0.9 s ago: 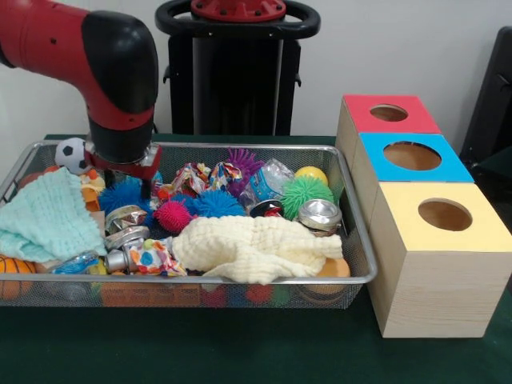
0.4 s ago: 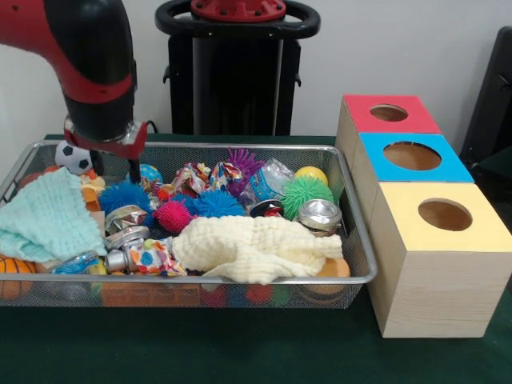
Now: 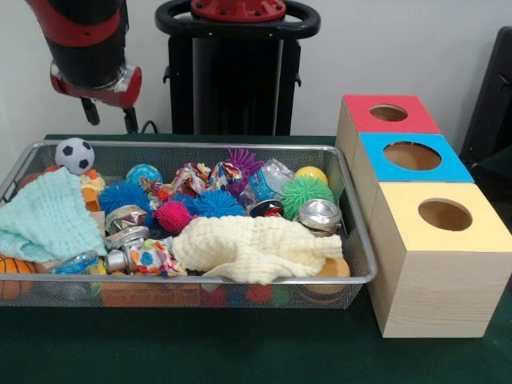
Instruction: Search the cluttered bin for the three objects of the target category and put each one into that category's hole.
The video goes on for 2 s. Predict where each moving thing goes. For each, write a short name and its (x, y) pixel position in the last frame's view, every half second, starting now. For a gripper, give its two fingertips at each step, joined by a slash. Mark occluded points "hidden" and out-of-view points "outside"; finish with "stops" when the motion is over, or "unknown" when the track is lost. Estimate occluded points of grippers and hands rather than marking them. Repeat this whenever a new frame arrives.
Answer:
gripper: (124, 132)/(96, 126) (114, 123)/(85, 118) (87, 136)/(58, 130) (58, 150)/(30, 144) (70, 152)/(43, 147)

